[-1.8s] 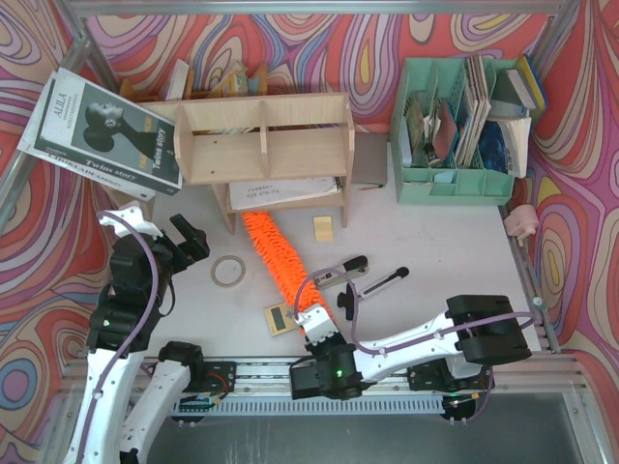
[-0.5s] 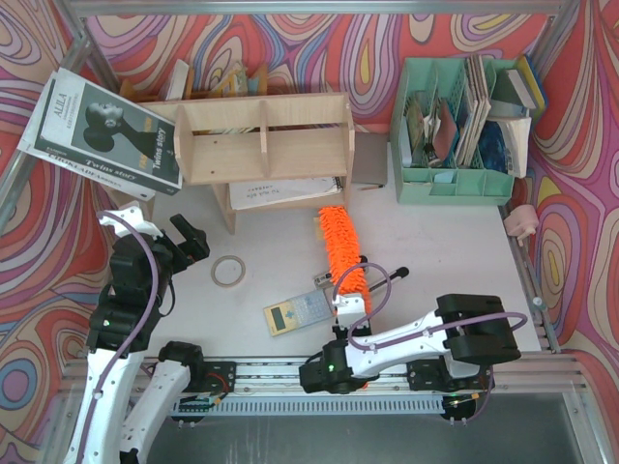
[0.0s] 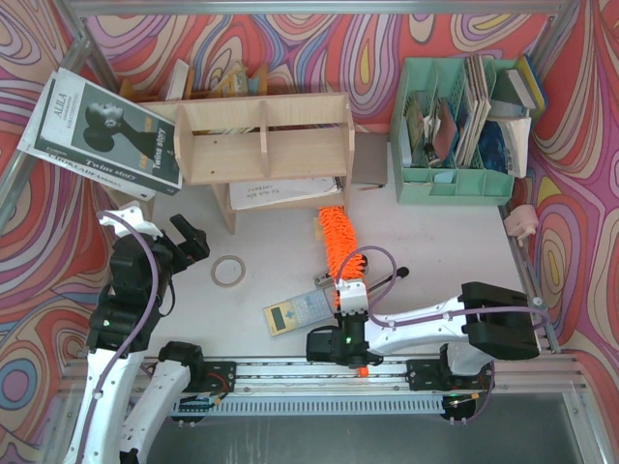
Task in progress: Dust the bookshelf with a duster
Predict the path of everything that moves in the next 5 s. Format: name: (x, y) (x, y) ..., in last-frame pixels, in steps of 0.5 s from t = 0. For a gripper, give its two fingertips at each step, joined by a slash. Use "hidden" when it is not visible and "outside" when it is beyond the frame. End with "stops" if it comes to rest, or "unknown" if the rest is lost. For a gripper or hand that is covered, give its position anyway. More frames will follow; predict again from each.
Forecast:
orange fluffy duster: (345, 274) (345, 273) (346, 274) (348, 276) (347, 274) (344, 272) (335, 271) (303, 271) (279, 271) stops
robot's right gripper: (355, 328)/(364, 327) (355, 326)/(364, 324) (354, 327)/(363, 325) (359, 331)/(368, 330) (348, 322)/(358, 321) (353, 324)/(362, 323) (347, 319)/(356, 317) (319, 319)/(327, 316) (304, 327)/(312, 322) (306, 323)/(314, 319) (301, 324)/(309, 320)

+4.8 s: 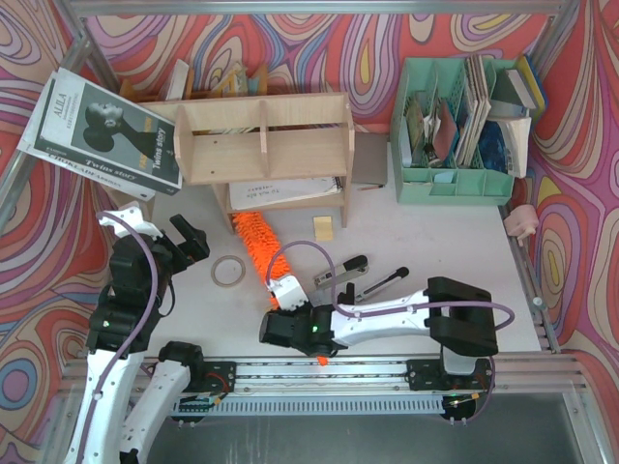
orange fluffy duster: (275, 270) (278, 274) (282, 279) (286, 282) (287, 281) (289, 280) (287, 284) (286, 281) stops
robot's right gripper: (300, 325)/(307, 321) (306, 323)/(314, 318) (317, 338)/(324, 332) (318, 341)/(326, 335) (320, 346)/(328, 340) (317, 330)/(325, 325) (322, 340)/(329, 335) (315, 330)/(323, 325) (316, 335)/(323, 329) (314, 328)/(321, 323) (317, 334)/(325, 329)

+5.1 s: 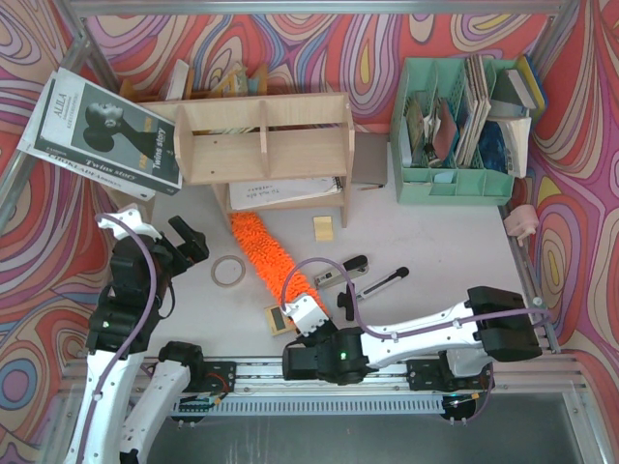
orange fluffy duster: (287, 283) (289, 296) (274, 300) (254, 279) (226, 267) (221, 264) (207, 263) (211, 259) (219, 257) (206, 260) (213, 259)
robot's left gripper: (168, 249)/(202, 234) (164, 243)/(198, 227) (153, 242)/(190, 227) (137, 250)/(173, 231) (126, 255)/(162, 233) stops
robot's right gripper: (320, 338)/(328, 333) (332, 351)/(339, 345) (316, 362)/(323, 355) (285, 331)/(293, 326) (257, 318)/(265, 312) (243, 316)/(251, 311) (231, 311)/(240, 306) (234, 309)/(242, 305) (234, 304)/(243, 301) (215, 313)/(224, 308) (240, 305)/(250, 302)

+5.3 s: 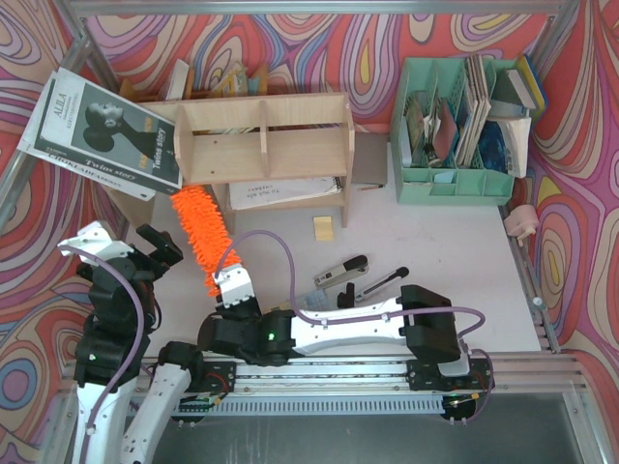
orange fluffy duster: (216, 258) (201, 257) (190, 257) (190, 259) (193, 263) (197, 268) (193, 264) (194, 264) (203, 270) (200, 262) (199, 259)
robot's right gripper: (232, 307)/(240, 303) (214, 317)/(222, 311) (221, 313)/(229, 308) (227, 312)/(235, 307) (221, 314)/(228, 309) (231, 321)/(238, 315) (239, 318)/(246, 312) (229, 317)/(236, 311) (240, 320)/(247, 314) (231, 311)/(238, 305) (230, 310)/(237, 304)

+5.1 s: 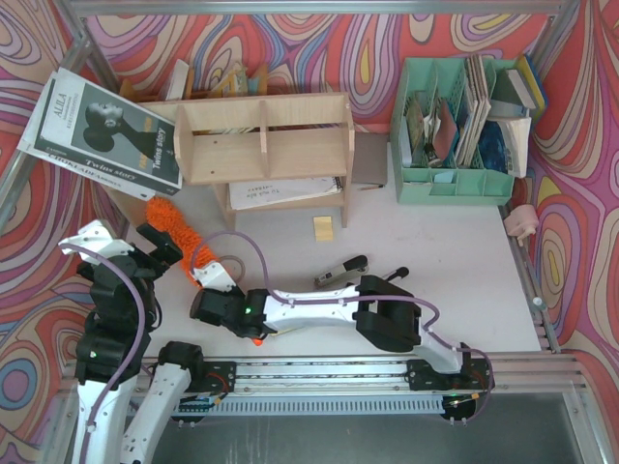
orange fluffy duster: (198, 258) (212, 254) (215, 254) (228, 259) (233, 261) (231, 259) (242, 272) (228, 270) (224, 276) (193, 302) (179, 277)
robot's left gripper: (129, 253)/(165, 231) (129, 253)/(165, 231) (129, 253)/(165, 231) (128, 254)/(164, 232) (128, 254)/(164, 232) (128, 254)/(164, 232) (128, 254)/(164, 232) (128, 254)/(164, 232) (126, 255)/(162, 232) (114, 262)/(149, 237) (113, 264)/(147, 238)
robot's right gripper: (231, 311)/(238, 306) (249, 305)/(256, 299) (255, 300)/(263, 295) (248, 308)/(258, 305) (258, 318)/(266, 314) (253, 307)/(262, 302) (273, 328)/(280, 323) (264, 324)/(272, 318) (268, 325)/(275, 319) (245, 341)/(250, 332) (236, 311)/(242, 303)

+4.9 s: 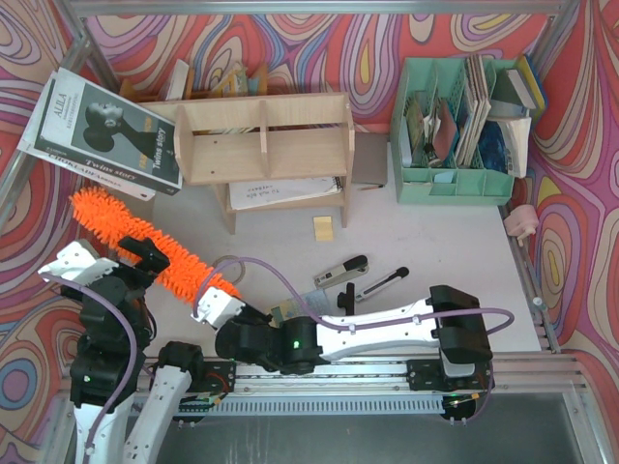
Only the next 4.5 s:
orange fluffy duster: (177, 275) (192, 289) (194, 287) (191, 280) (206, 285) (237, 294) (266, 282) (306, 231) (355, 178) (374, 168)
robot's left gripper: (113, 264)/(147, 238) (113, 263)/(147, 238) (113, 264)/(147, 238) (113, 264)/(147, 238) (113, 264)/(147, 238) (111, 265)/(146, 238) (107, 268)/(141, 240) (103, 271)/(136, 243) (109, 267)/(143, 240) (112, 266)/(145, 239)
robot's right gripper: (234, 315)/(240, 307) (240, 322)/(246, 314) (245, 324)/(250, 317) (235, 310)/(241, 302) (252, 325)/(257, 318) (284, 319)/(289, 311) (316, 324)/(322, 315) (331, 297)/(339, 289) (369, 242)/(380, 240) (379, 233)/(389, 232)

